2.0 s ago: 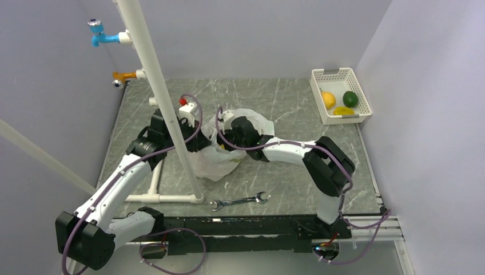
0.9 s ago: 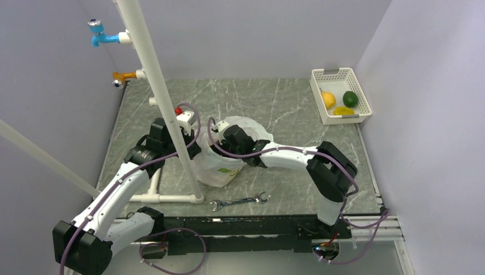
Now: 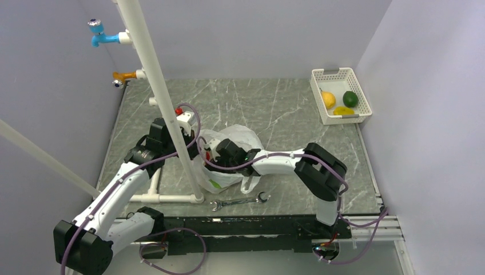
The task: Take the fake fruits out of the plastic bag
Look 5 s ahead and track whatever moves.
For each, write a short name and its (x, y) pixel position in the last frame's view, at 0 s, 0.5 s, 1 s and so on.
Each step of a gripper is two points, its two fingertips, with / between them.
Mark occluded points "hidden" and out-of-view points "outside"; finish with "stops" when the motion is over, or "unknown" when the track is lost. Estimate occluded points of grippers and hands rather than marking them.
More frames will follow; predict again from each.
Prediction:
yellow mango: hidden (214, 160) (222, 139) (221, 134) (229, 129) (292, 87) hidden (328, 86) stops
robot's right gripper: (212, 184)/(225, 169) (217, 177)/(226, 168) (220, 151)/(231, 144) (216, 146)/(223, 140) (216, 141)/(221, 133) (296, 96)/(310, 99) (335, 90)/(346, 96) (329, 85)/(347, 92) (282, 101)/(301, 105) (230, 129)/(238, 122) (223, 152)/(227, 148)

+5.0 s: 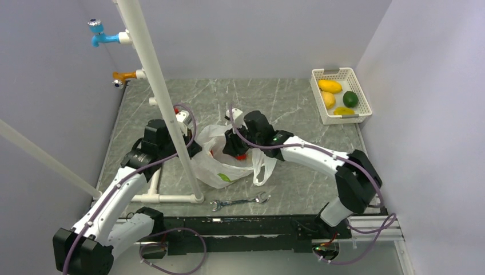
white plastic bag: (232, 156) (227, 151) (220, 147) (222, 144) (226, 141) (216, 144) (217, 148) (221, 141) (221, 143) (227, 148) (231, 149)
round red apple: (208, 153) hidden hidden hidden hidden hidden hidden (210, 133) (209, 145) (233, 118) hidden
red-orange mango: (239, 152) (238, 149) hidden hidden hidden (221, 141) (226, 147) hidden (234, 132) (236, 139) (240, 142)
robot's left gripper: (202, 148)/(202, 148) (203, 146)/(203, 146) (197, 150)/(197, 150) (205, 146)/(205, 146) (215, 134)/(215, 134) (202, 147)/(202, 147) (197, 147)/(197, 147) (195, 148)/(195, 148) (193, 148)/(193, 148) (195, 149)/(195, 149) (208, 160)/(208, 160)
robot's right gripper: (223, 151)/(227, 148) (206, 158)/(218, 146) (194, 161)/(206, 148) (191, 166)/(203, 153) (206, 150)/(219, 137) (185, 159)/(199, 146) (197, 158)/(210, 148) (205, 136)/(218, 127) (203, 157)/(211, 146) (218, 132)/(229, 120) (287, 97)/(305, 99)

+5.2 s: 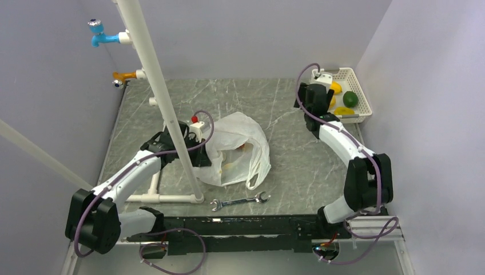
white plastic bag: (232, 150) (231, 150) (228, 152) (224, 153) (225, 152) (226, 151) (227, 149) (227, 147) (227, 145) (226, 141) (225, 139)
robot's left gripper: (211, 164)/(211, 164) (208, 162)/(208, 162) (194, 161)/(194, 161) (193, 155)/(193, 155) (194, 153)/(194, 153) (198, 151)/(198, 151) stops
robot's right gripper: (302, 98)/(319, 102) (322, 94)/(337, 100) (321, 90)/(336, 95) (333, 85)/(348, 91) (333, 87)/(352, 94) (268, 99)/(286, 99) (225, 154)/(231, 149) (223, 150)/(228, 145) (223, 144)/(233, 137) (223, 141)/(238, 131) (223, 143)/(237, 133)

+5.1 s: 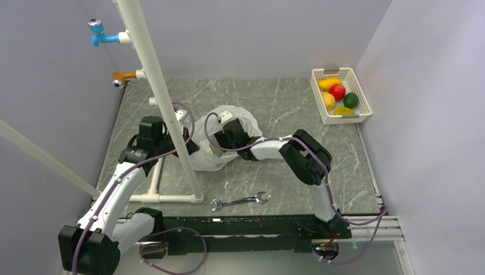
red-orange mango: hidden hidden (227, 136) hidden hidden (226, 132) (237, 137) (231, 136) (226, 137) (223, 143) (220, 148)
robot's right gripper: (222, 142)/(235, 134) (229, 139)/(230, 139) (223, 143)/(235, 135) (215, 135)/(233, 127) (209, 121)/(218, 118) (232, 134)/(239, 131) (235, 138)/(248, 133) (228, 134)/(245, 127) (232, 140)/(240, 136) (224, 145)/(231, 139) (226, 160)/(232, 153)

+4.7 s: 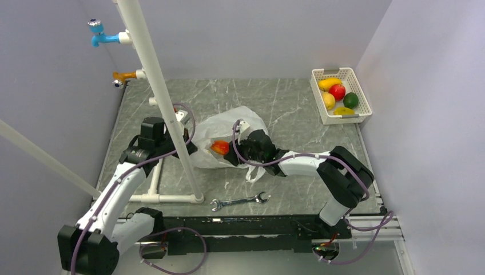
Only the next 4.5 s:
white plastic bag: (230, 139) (232, 138) (230, 145) (227, 147) (224, 150) stops
red-orange mango: (221, 147) (220, 149) (208, 144) (231, 125) (281, 99) hidden hidden hidden hidden (341, 101)
robot's left gripper: (197, 149)/(197, 149) (193, 148)/(193, 148) (195, 149)/(195, 149) (189, 148)/(189, 148) (178, 145)/(195, 147) (169, 137)/(188, 140) (169, 137)/(187, 140) (169, 138)/(188, 141) (167, 136)/(187, 137) (143, 118)/(167, 115)
robot's right gripper: (225, 156)/(232, 150) (224, 158)/(230, 150) (212, 154)/(216, 148) (234, 128)/(240, 124) (283, 105)/(292, 106) (322, 93)/(332, 97) (333, 94)/(341, 99) (329, 96)/(347, 106) (287, 98)/(309, 102) (318, 107)/(342, 113)

